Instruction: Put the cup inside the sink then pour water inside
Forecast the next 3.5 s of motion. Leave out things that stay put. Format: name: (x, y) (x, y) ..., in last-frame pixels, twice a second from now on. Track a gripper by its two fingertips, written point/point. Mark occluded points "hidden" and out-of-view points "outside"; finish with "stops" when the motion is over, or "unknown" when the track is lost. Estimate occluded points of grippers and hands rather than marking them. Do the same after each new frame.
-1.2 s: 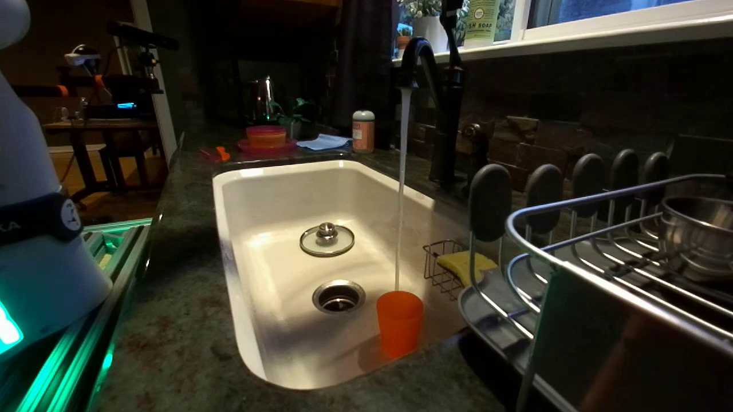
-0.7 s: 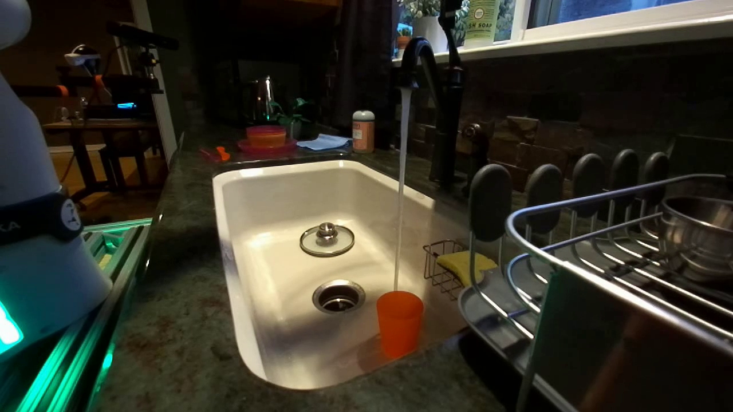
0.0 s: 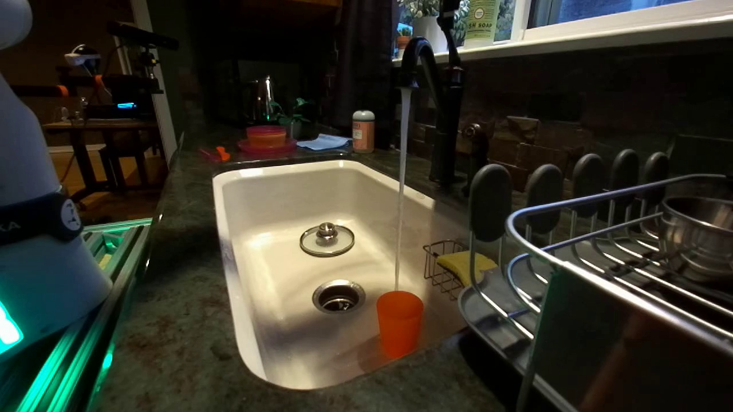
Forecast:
gripper: (448, 30)/(446, 24) (446, 38)/(444, 28) (439, 39)/(431, 26) (413, 2)/(400, 9) outside outside outside outside

